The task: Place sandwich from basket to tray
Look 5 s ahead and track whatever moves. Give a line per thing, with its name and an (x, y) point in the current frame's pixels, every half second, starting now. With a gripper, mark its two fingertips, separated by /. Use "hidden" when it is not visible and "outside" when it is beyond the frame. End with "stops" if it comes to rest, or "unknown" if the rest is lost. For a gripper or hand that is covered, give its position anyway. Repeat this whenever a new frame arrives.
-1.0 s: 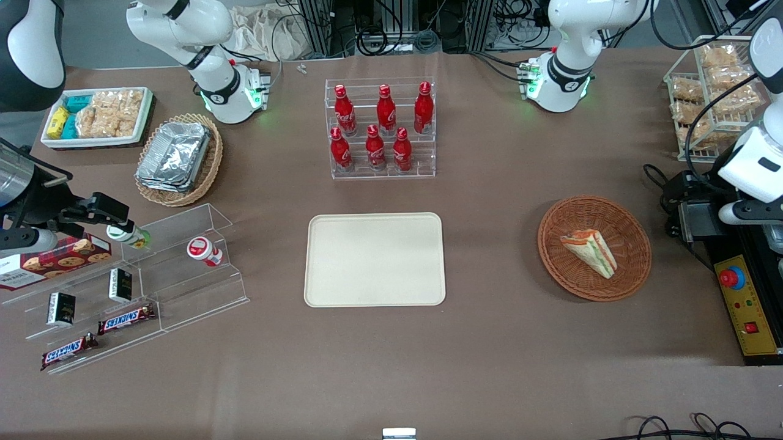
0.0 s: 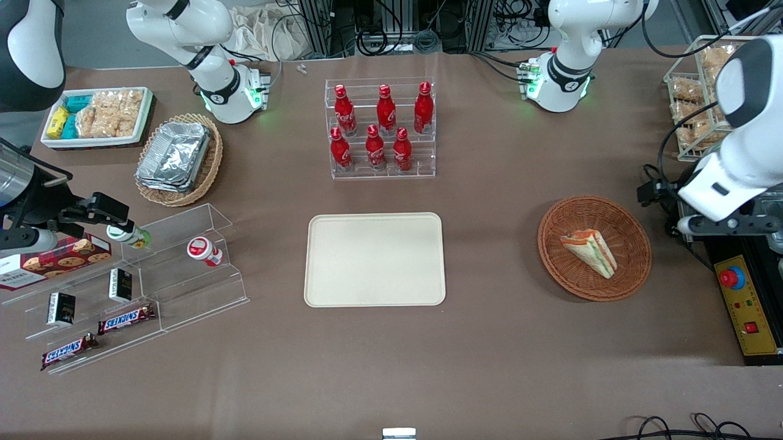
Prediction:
triangular sandwich: (591, 252) (591, 252) (591, 252) (591, 252) (591, 252) (587, 238) (583, 221) (553, 219) (486, 237) (436, 250) (428, 254)
gripper: (643, 203)/(690, 203) (612, 227)/(651, 218) (588, 244)/(616, 225) (579, 257)/(604, 237) (581, 258)/(598, 243) (606, 235)/(614, 227) (601, 211)/(609, 205) (548, 206)/(555, 205) (471, 215)/(480, 215) (420, 236)/(427, 236) (420, 249)/(427, 250)

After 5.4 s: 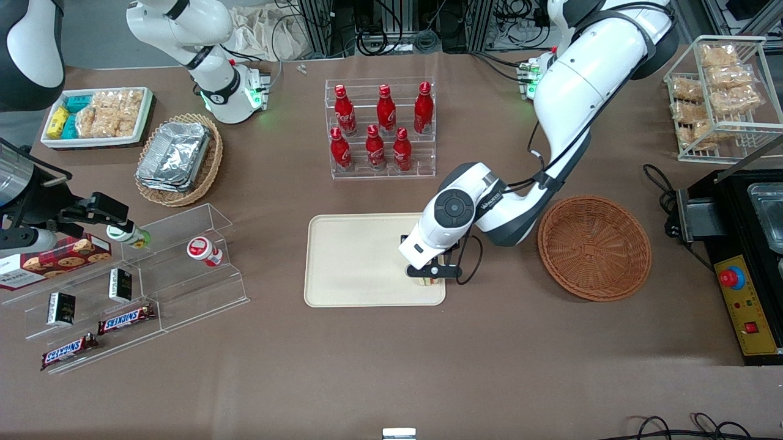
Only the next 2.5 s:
gripper: (414, 251)/(435, 251) (461, 246)/(499, 244) (547, 222)/(593, 223) (628, 198)/(679, 197) (638, 197)/(690, 194) (652, 200)/(703, 195)

